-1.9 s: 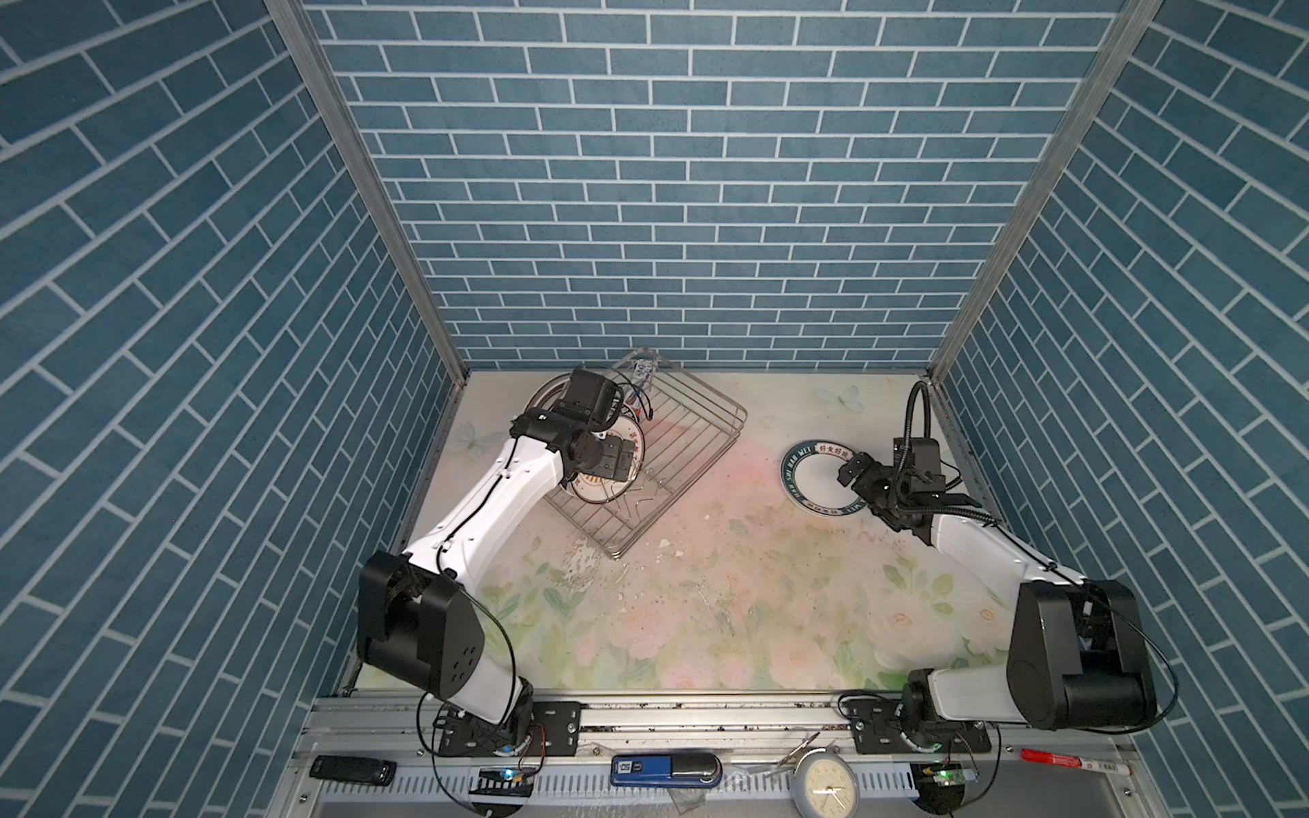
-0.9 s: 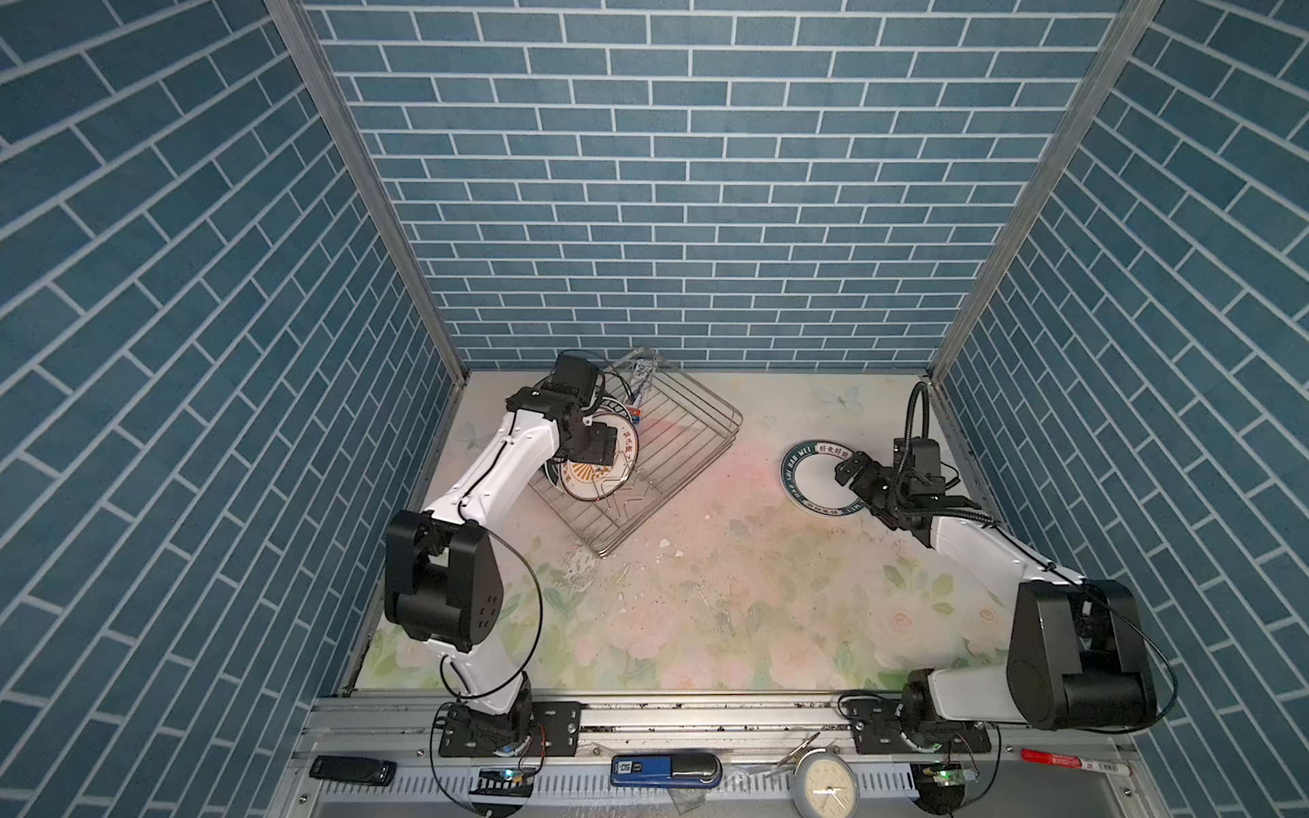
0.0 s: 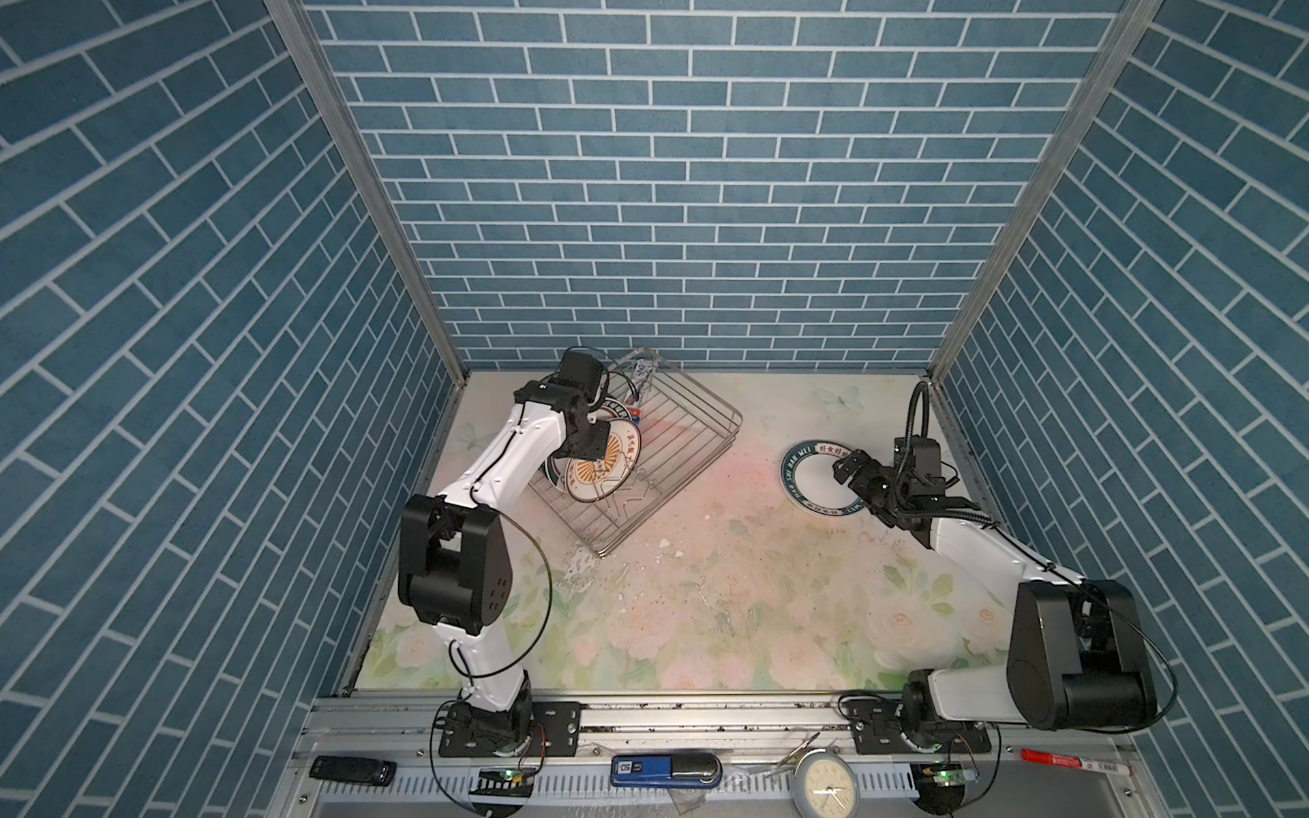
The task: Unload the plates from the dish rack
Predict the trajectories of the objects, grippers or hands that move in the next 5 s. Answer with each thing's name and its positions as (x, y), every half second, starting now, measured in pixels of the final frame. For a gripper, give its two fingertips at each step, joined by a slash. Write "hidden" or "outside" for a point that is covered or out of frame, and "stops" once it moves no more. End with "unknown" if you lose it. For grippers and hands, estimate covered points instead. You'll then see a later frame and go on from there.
orange sunburst plate: (601, 458) (599, 458) (601, 458) (603, 454) (601, 444) (598, 426) (631, 418) (690, 432) (706, 444) (714, 448) (722, 454)
left gripper: (609, 425)/(601, 460) (609, 428)/(600, 461) (610, 433)/(600, 464) (609, 435)/(599, 466) (604, 434)/(593, 464) (593, 429)/(585, 462) (610, 430)/(607, 454) (664, 438)/(664, 445) (680, 450)/(680, 456) (690, 452)/(690, 458) (698, 458)/(698, 464)
right gripper: (855, 450)/(832, 476) (854, 450)/(831, 476) (853, 450)/(830, 476) (853, 450)/(830, 476) (853, 450)/(830, 476) (852, 448)/(830, 474) (826, 447)/(815, 466) (774, 438)/(776, 450) (760, 440)/(762, 450) (746, 450)/(746, 458) (742, 452)/(742, 458)

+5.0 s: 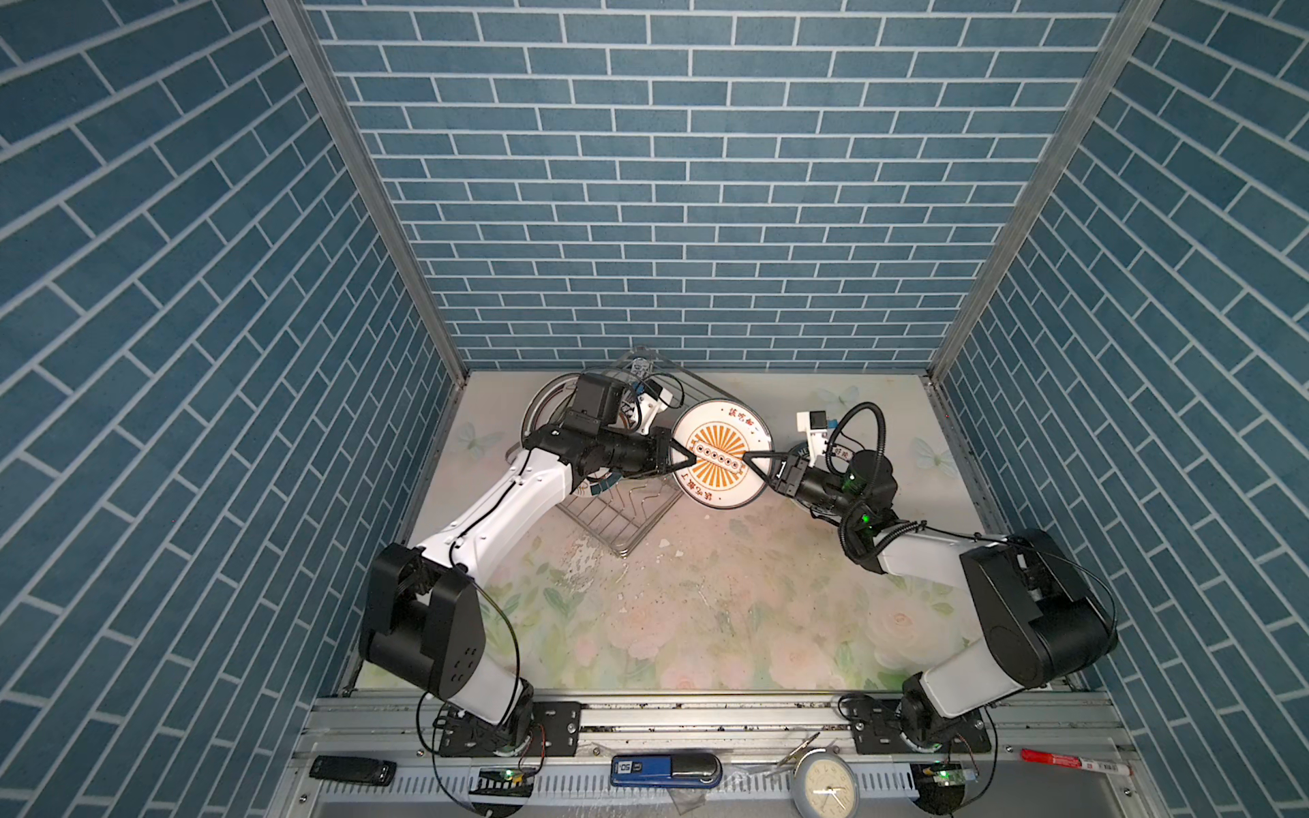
orange sunburst plate: (722, 454) (718, 454) (773, 440) (830, 431) (875, 455) (877, 471) (857, 472) (839, 478) (830, 474) stops
left gripper: (697, 458)/(697, 464) (701, 452)/(701, 460) (668, 431)/(663, 450) (634, 413)/(627, 442) (611, 411)/(613, 447) (602, 411)/(608, 451) (603, 413)/(608, 454) stops
right gripper: (742, 452)/(742, 458) (742, 450)/(742, 456) (798, 441)/(798, 451) (854, 439)/(851, 453) (884, 468)/(870, 487) (884, 478)/(870, 494) (877, 472)/(863, 489) (868, 480)/(854, 496) (864, 477)/(850, 494) (861, 473)/(846, 491) (856, 462)/(839, 486)

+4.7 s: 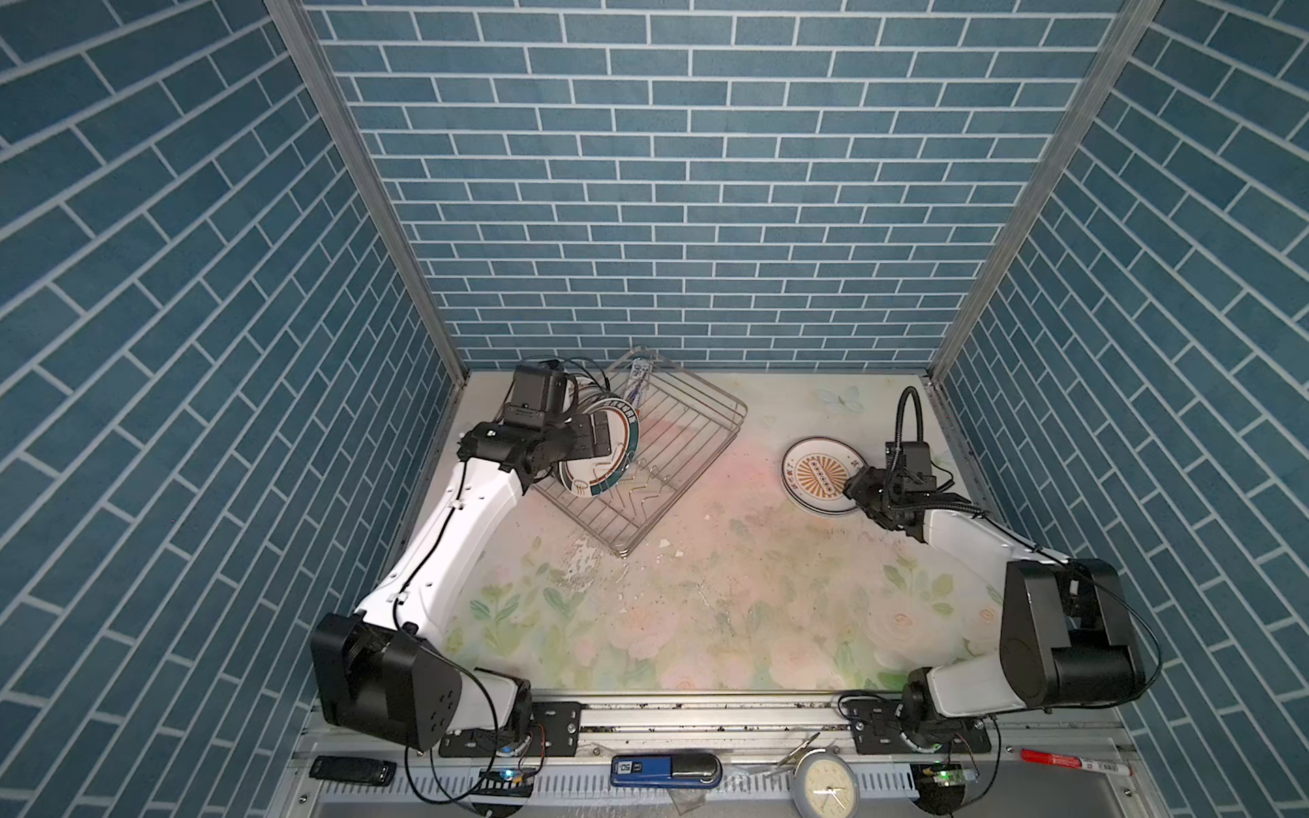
large plate with green and red rim: (599, 446) (599, 446) (599, 446) (599, 446) (601, 446) (603, 445) (599, 441) (595, 436) (598, 435) (606, 427) (614, 420)
right gripper: (861, 470)/(845, 491) (853, 456)/(834, 483) (846, 455)/(825, 481) (844, 452)/(823, 478) stops

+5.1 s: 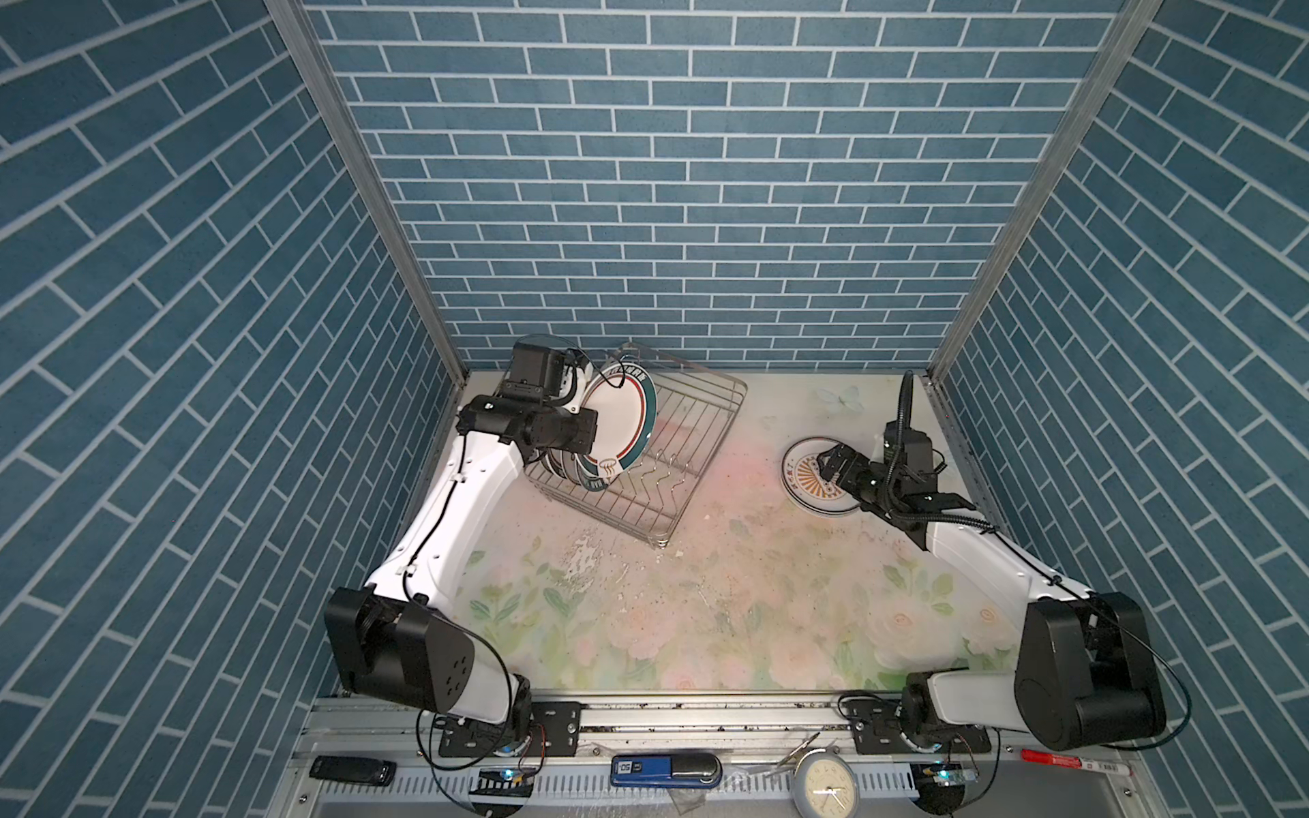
large plate with green and red rim: (616, 419) (638, 411) (689, 419) (717, 442) (726, 448) (728, 454) (720, 463) (755, 454) (817, 464) (834, 503) (829, 543)
left gripper: (597, 415)/(593, 450) (609, 419)/(603, 440) (661, 429)/(661, 436) (686, 450)/(686, 456) (696, 456)/(696, 462) (701, 457)/(700, 463) (705, 453)/(703, 461) (675, 430)/(669, 449) (633, 418)/(629, 455) stops
right gripper: (839, 444)/(818, 470) (822, 450)/(814, 470) (767, 442)/(769, 454) (771, 442)/(773, 454) (764, 443)/(764, 453) (755, 450)/(755, 456) (750, 457)/(750, 463) (785, 451)/(785, 457) (847, 464)/(845, 474) (867, 504)/(862, 518) (866, 542)/(858, 557)

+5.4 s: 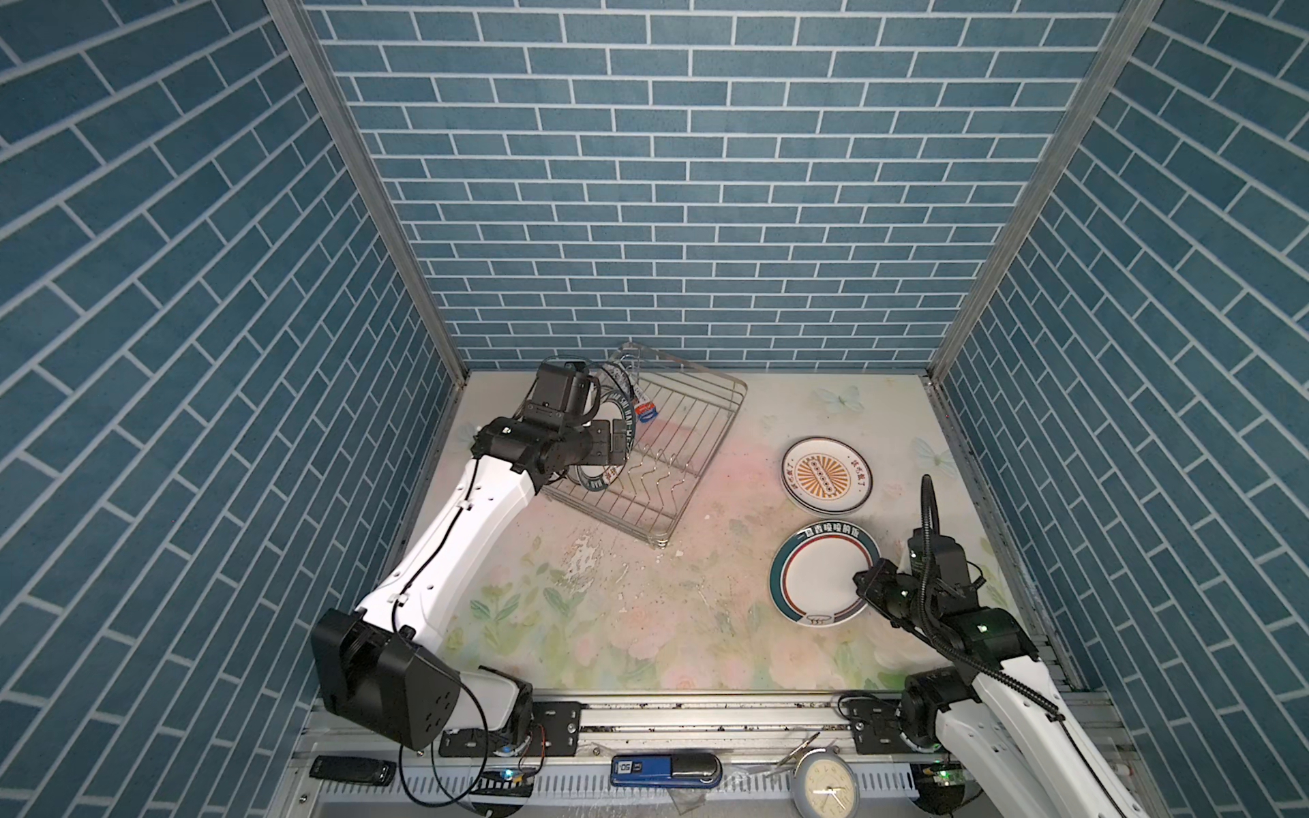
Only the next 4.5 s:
large plate with green and red rim: (826, 573) (806, 566) (800, 568) (792, 567) stops
right gripper: (865, 571)/(855, 585) (841, 564)/(834, 575) (831, 564)/(825, 575) (823, 564)/(817, 573) (815, 561)/(808, 571) (827, 557)/(817, 577) (833, 548)/(821, 577) (830, 534)/(819, 566) stops

